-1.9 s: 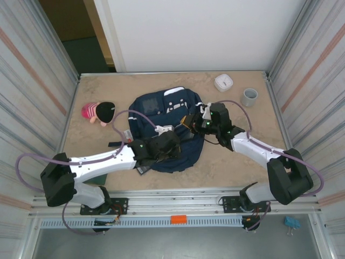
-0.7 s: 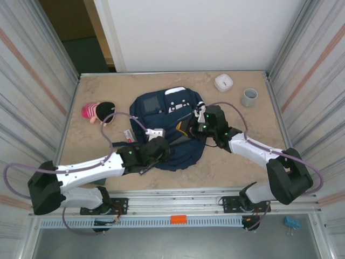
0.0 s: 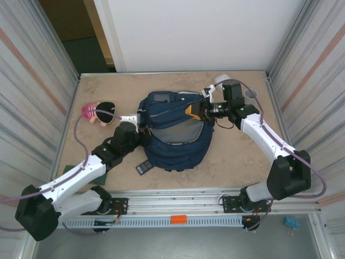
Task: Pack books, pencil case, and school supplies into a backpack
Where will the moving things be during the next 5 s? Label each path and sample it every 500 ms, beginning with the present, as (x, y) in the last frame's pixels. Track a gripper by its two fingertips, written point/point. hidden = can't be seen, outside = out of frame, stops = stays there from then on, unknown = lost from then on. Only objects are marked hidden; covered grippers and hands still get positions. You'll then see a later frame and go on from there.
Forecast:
navy blue backpack: (177, 129) (180, 129) (181, 132) (182, 132) (182, 134) (183, 136) (181, 132) (180, 127) stops
small clear box with red label: hidden (133, 144) (129, 137) (129, 137) (131, 140) (133, 144) (133, 145) (133, 146) (131, 146) (137, 145) (148, 140)
robot's left gripper: (146, 129)/(147, 129) (152, 129)/(152, 129) (162, 145)/(163, 145) (163, 146)/(163, 146) (151, 133)/(151, 133) (141, 126)/(150, 126) (127, 135)/(139, 132) (120, 146)/(133, 141) (124, 143)/(134, 140) (128, 140)/(136, 137) (149, 145)/(157, 145)
robot's right gripper: (187, 111)/(188, 112) (191, 107)/(191, 108) (183, 118)/(187, 123) (184, 127)/(185, 128) (190, 116)/(191, 116) (190, 113)/(191, 114) (185, 115)/(185, 116) (183, 115)/(184, 115) (182, 116)/(182, 116) (181, 115)/(182, 116) (180, 105)/(180, 105)

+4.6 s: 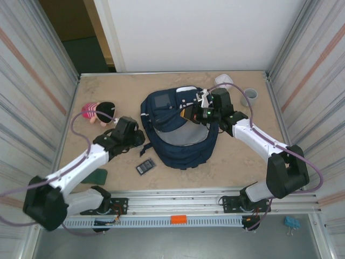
small clear box with red label: (139, 144) (151, 138) (163, 133) (173, 128) hidden hidden hidden hidden hidden hidden hidden
robot's left gripper: (134, 138)/(141, 135) (155, 149)/(162, 150) (168, 136)/(175, 137) (164, 133)/(176, 133) (148, 139)/(160, 136) (108, 152)/(119, 141) (90, 163)/(104, 148) (91, 170)/(102, 154) (102, 160)/(112, 146) (96, 162)/(107, 145) (87, 170)/(96, 152)
robot's right gripper: (181, 114)/(182, 114) (179, 105)/(180, 105) (179, 104)/(179, 105) (179, 105)/(179, 105) (178, 108)/(181, 111) (180, 135)/(189, 141) (181, 144)/(191, 149) (180, 143)/(191, 147) (178, 142)/(189, 146) stops

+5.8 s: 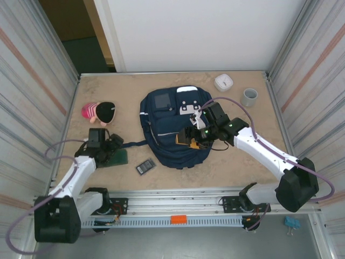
dark green pencil case: (106, 159) (113, 157) (115, 156) (115, 156) (116, 157) (120, 149) (138, 141) (154, 136) (165, 132) (175, 127) (186, 124)
robot's left gripper: (109, 155)/(119, 141) (114, 156)/(125, 140) (109, 167)/(111, 147) (108, 167)/(106, 148) (109, 166)/(110, 151) (113, 156)/(113, 143) (128, 142)/(135, 131) (147, 132)/(154, 124) (154, 134)/(160, 125) (155, 134)/(163, 123) (155, 121)/(171, 120)
robot's right gripper: (177, 142)/(187, 145) (176, 140)/(186, 143) (175, 140)/(185, 143) (174, 141)/(184, 144) (174, 141)/(184, 145) (173, 141)/(182, 144) (167, 144)/(175, 143) (167, 148)/(175, 146) (168, 147)/(172, 146) (171, 146)/(174, 145) (201, 126)/(204, 128)

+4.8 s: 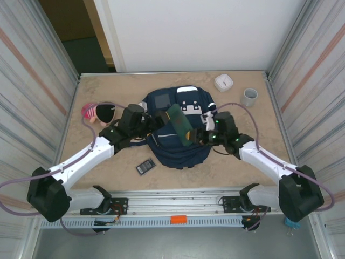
dark green pencil case: (181, 125) (194, 122) (207, 120) (215, 119) (203, 129) (193, 133) (191, 118) (192, 116) (193, 121) (192, 125) (192, 124)
robot's left gripper: (154, 126)/(167, 117) (170, 127)/(182, 138) (181, 129)/(187, 139) (181, 119)/(182, 120) (179, 113)/(179, 114) (182, 113)/(183, 113) (184, 112)/(184, 113) stops
robot's right gripper: (187, 136)/(190, 136) (219, 122)/(221, 124) (222, 127)/(224, 129) (225, 129)/(226, 132) (213, 146)/(215, 149) (199, 141)/(201, 144) (194, 124)/(196, 127) (194, 120)/(199, 128) (204, 129)/(209, 134) (191, 146)/(194, 148) (180, 149)/(183, 150)

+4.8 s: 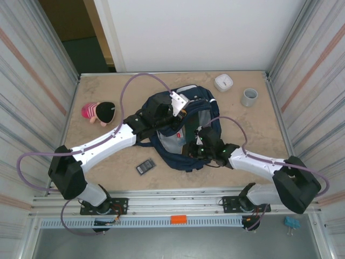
dark green pencil case: (192, 125) (191, 122) hidden (190, 115) hidden hidden hidden hidden hidden hidden hidden
robot's left gripper: (184, 110)/(184, 110) (184, 110)/(185, 110) (184, 109)/(184, 110) (183, 111)/(184, 112) (196, 145)/(197, 148) (183, 121)/(194, 135) (149, 122)/(161, 123) (154, 127)/(161, 128) (155, 128)/(157, 128) (154, 130)/(160, 131) (157, 131)/(158, 132)
robot's right gripper: (182, 150)/(186, 151) (178, 143)/(180, 144) (177, 132)/(179, 133) (197, 133)/(203, 133) (212, 135)/(220, 135) (207, 135)/(218, 136) (205, 141)/(215, 146) (207, 145)/(216, 151) (206, 145)/(213, 150) stops

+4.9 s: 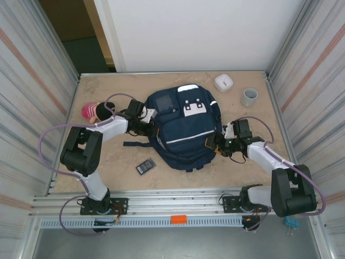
navy blue backpack: (183, 126) (182, 125) (180, 126) (180, 127) (180, 127) (180, 127) (178, 126) (174, 121) (174, 116) stops
robot's left gripper: (157, 132)/(158, 132) (159, 132)/(160, 132) (159, 135)/(159, 135) (158, 137)/(159, 137) (159, 137)/(159, 137) (159, 137)/(160, 137) (159, 138)/(160, 137) (163, 145)/(166, 145) (155, 138)/(166, 137) (138, 114)/(149, 110) (141, 118)/(152, 114)
robot's right gripper: (206, 144)/(213, 149) (207, 143)/(212, 146) (205, 141)/(210, 144) (204, 139)/(211, 143) (190, 146)/(196, 149) (186, 146)/(189, 148) (186, 146)/(189, 147) (188, 140)/(190, 142) (197, 125)/(202, 128) (187, 129)/(193, 131) (193, 129)/(199, 132)

